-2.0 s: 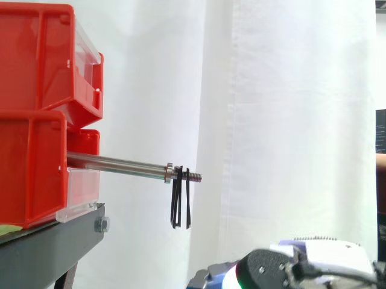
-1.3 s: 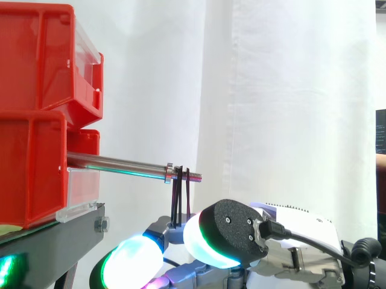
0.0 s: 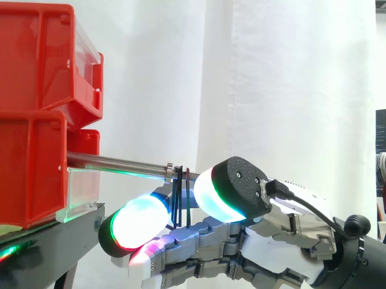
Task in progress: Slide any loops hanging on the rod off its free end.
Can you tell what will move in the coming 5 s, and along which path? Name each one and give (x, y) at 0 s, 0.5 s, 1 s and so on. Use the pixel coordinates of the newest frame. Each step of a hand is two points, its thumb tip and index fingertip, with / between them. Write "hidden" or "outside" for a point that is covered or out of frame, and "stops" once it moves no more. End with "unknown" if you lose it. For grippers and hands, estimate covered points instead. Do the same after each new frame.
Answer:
black rubber band: (175, 197) (176, 198) (175, 197) (180, 197) (185, 208) (204, 230) (274, 235) (288, 186) (282, 161) (261, 182) hidden
black rubber band: (179, 197) (179, 197) (181, 196) (185, 196) (190, 207) (207, 228) (277, 232) (291, 184) (289, 149) (289, 149) (286, 155)
black rubber band: (188, 198) (188, 198) (188, 198) (191, 197) (197, 206) (213, 226) (284, 228) (298, 184) (299, 151) (298, 151) (296, 155)
steel rod with threaded end: (133, 168) (133, 168) (133, 168) (133, 168) (134, 172) (136, 181) (136, 178) (135, 174) stops
robot hand with glowing fingertips: (198, 195)/(155, 223) (194, 217)/(162, 223) (196, 214)/(171, 225) (192, 218)/(181, 230) (195, 234)/(188, 241) (217, 255)/(209, 263) (294, 251)/(284, 261) (312, 198)/(303, 210) (308, 165)/(298, 177) (308, 161)/(298, 171) (308, 157)/(295, 166)

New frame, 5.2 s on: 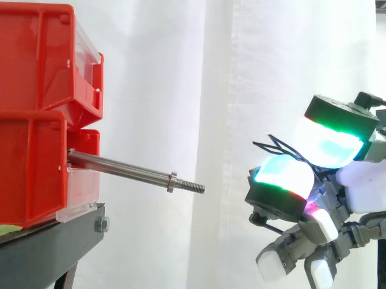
black rubber band: (285, 158) (301, 147) (299, 158) (285, 163) (283, 165) (289, 168) (295, 171) (296, 161) (297, 156) (294, 166) (295, 163)
black rubber band: (295, 157) (305, 145) (287, 159) (290, 162) stops
robot hand with glowing fingertips: (308, 156)/(294, 164) (310, 160)/(295, 164) (305, 158)/(291, 164) (301, 155)/(289, 163) (298, 154)/(287, 162) (297, 156)/(285, 162) (296, 157)/(283, 161) (287, 152)/(281, 160) (285, 150)/(280, 159) (288, 151)/(282, 160) (287, 150)/(284, 160)

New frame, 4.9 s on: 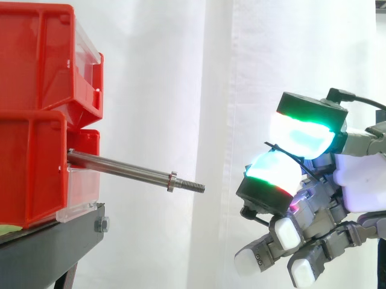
black rubber band: (293, 161) (305, 169) (310, 179) (315, 172) (336, 192) (340, 182) (340, 165) (344, 153) (351, 145) stops
black rubber band: (289, 158) (302, 165) (296, 175) (317, 173) (329, 188) (330, 180) (328, 166) (332, 153) (339, 140) (341, 139) (344, 139)
robot hand with glowing fingertips: (284, 148)/(282, 158) (298, 160)/(291, 168) (303, 166)/(299, 175) (320, 175)/(308, 180) (332, 185)/(325, 192) (334, 173)/(330, 181) (332, 156)/(332, 164) (338, 145)/(335, 153) (347, 137)/(338, 145) (353, 134)/(337, 138) (355, 128)/(336, 137)

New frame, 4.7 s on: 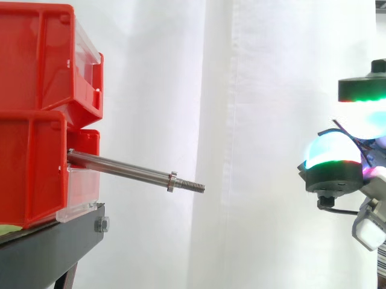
black rubber band: (344, 138) (343, 140) (343, 141) (344, 142) (345, 142) (346, 140) (347, 139) (350, 144) (354, 154) (359, 164) (368, 253)
robot hand with glowing fingertips: (358, 134)/(337, 136) (353, 123)/(336, 137) (331, 123)/(335, 139) (327, 130)/(335, 140) (333, 131)/(335, 139) (334, 130)/(334, 138) (334, 128)/(334, 136) (338, 134)/(337, 142) (343, 145)/(343, 153) (348, 157)/(349, 164) (359, 246)/(355, 252)

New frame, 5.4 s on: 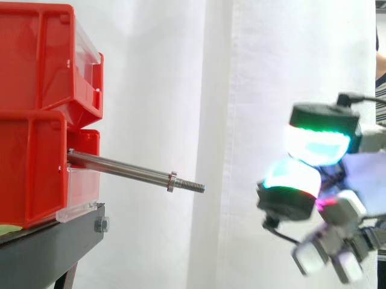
black rubber band: (311, 167) (302, 144) stops
robot hand with glowing fingertips: (306, 160)/(299, 166) (296, 137)/(289, 142) stops

